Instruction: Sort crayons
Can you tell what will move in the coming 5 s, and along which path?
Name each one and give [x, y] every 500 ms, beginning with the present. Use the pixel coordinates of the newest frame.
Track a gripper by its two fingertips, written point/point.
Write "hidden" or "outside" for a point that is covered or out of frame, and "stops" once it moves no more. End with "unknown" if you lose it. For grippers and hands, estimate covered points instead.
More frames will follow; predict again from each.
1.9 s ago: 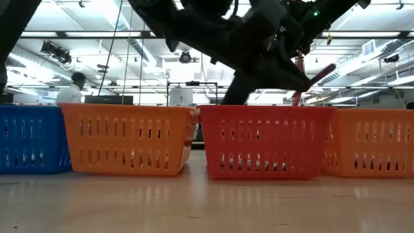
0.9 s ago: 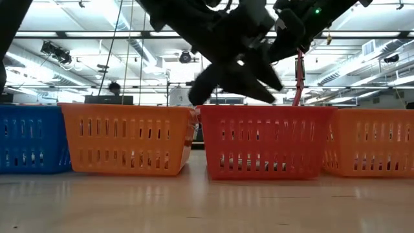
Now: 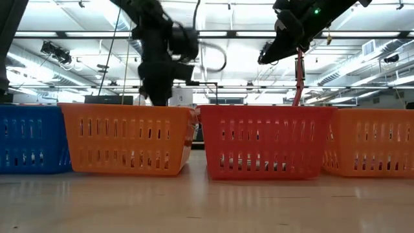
red crayon: hidden hidden hidden hidden hidden hidden hidden [238, 82] [283, 57] [319, 47] [323, 87]
red plastic basket: [267, 142] [267, 142] [267, 142] [267, 142] [267, 142] [267, 142] [267, 142] [267, 142] [267, 142] [266, 138] [266, 127]
robot's left gripper: [163, 122]/[162, 120] [159, 138]/[159, 137] [162, 144]/[161, 145] [156, 153]/[156, 154] [155, 155]/[154, 155] [159, 150]/[159, 150] [183, 123]/[183, 123] [238, 83]/[238, 82] [285, 44]/[285, 43] [323, 32]/[324, 29] [325, 88]/[326, 85]
robot's right gripper: [262, 61]/[265, 62] [260, 59]/[263, 60] [260, 58]/[263, 60] [260, 58]/[263, 60] [260, 58]/[263, 60] [260, 58]/[263, 60] [261, 59]/[263, 60] [261, 60]/[264, 61] [272, 66]/[275, 65] [277, 53]/[280, 54] [277, 50]/[280, 51]

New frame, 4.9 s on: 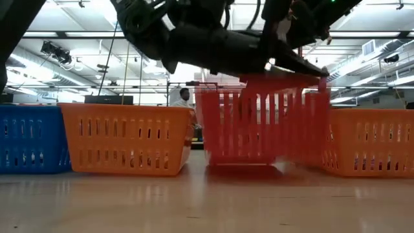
red crayon: [323, 84] [324, 97] hidden hidden hidden hidden hidden hidden hidden hidden hidden
red plastic basket: [263, 123] [279, 142] stops
robot's left gripper: [325, 78]/[327, 75] [324, 90]/[328, 82] [320, 87]/[327, 76] [252, 106]/[254, 103] [186, 134]/[185, 135] [163, 141]/[162, 142] [160, 148]/[159, 149] [156, 158]/[155, 159] [172, 144]/[172, 145] [242, 96]/[243, 96] [310, 52]/[311, 49]
robot's right gripper: [277, 50]/[280, 51] [277, 50]/[280, 51] [277, 50]/[279, 51] [275, 48]/[278, 49] [267, 47]/[270, 48] stops

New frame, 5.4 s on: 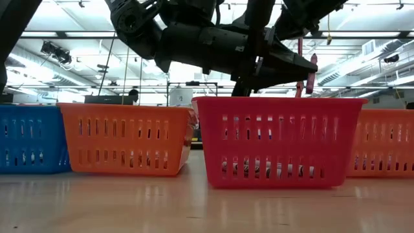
robot's left gripper: [314, 70]/[316, 66] [309, 85]/[318, 69] [254, 74]/[257, 66] [203, 82]/[203, 78] [192, 103]/[193, 102] [151, 115]/[153, 113] [116, 123]/[123, 120] [101, 145]/[110, 145] [110, 148]/[120, 147] [148, 149]/[158, 148] [157, 157]/[166, 158]
robot's right gripper: [265, 40]/[268, 41] [265, 39]/[268, 41] [264, 52]/[265, 55] [249, 96]/[252, 98] [258, 120]/[260, 121] [255, 112]/[256, 111] [231, 107]/[233, 105] [236, 114]/[235, 112] [238, 114]/[237, 112] [232, 109]/[231, 107] [236, 110]/[235, 108]

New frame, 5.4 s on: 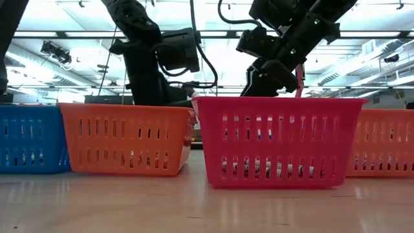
red crayon: hidden hidden [262, 85] [282, 78] [321, 70] [330, 71] hidden hidden hidden hidden hidden
robot's left gripper: [158, 158]/[162, 159] [179, 142]/[181, 141] [249, 88]/[250, 87] [283, 78]/[285, 76] [324, 64]/[327, 61] [335, 62]/[337, 59] [319, 83]/[332, 69] [273, 64]/[287, 58] [253, 86]/[259, 91] [209, 74]/[212, 76] [187, 83]/[188, 86]
robot's right gripper: [237, 110]/[236, 108] [253, 113]/[251, 111] [282, 83]/[282, 81] [288, 62]/[289, 63] [288, 63]/[289, 65] [288, 62]/[289, 64] [288, 61]/[288, 63] [289, 81]/[289, 84] [290, 128]/[293, 129] [305, 136]/[310, 137] [298, 154]/[313, 155]

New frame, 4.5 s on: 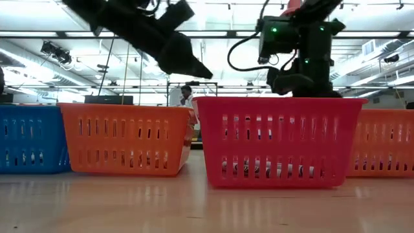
robot's left gripper: [209, 74]/[212, 76] [187, 83]/[188, 86] [181, 80]/[178, 80] stops
robot's right gripper: [305, 136]/[310, 137] [298, 154]/[313, 155] [303, 138]/[319, 138] [378, 122]/[392, 117] outside outside outside outside outside outside outside

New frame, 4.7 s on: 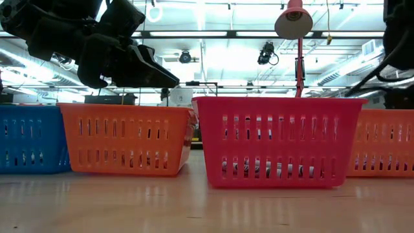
red plastic basket: [279, 142] [279, 142] [279, 142] [279, 142] [279, 142] [272, 142] [253, 141] [243, 141] stops
orange plastic basket: [128, 138] [128, 138] [128, 138] [128, 138] [128, 138] [122, 138] [108, 138] [99, 138] stops
orange plastic basket: [371, 142] [371, 142] [375, 143] [379, 143] [381, 143] [378, 143] [371, 143] [366, 142] stops
blue plastic basket: [31, 138] [31, 138] [31, 138] [31, 138] [31, 138] [27, 139] [18, 139] [13, 139] stops

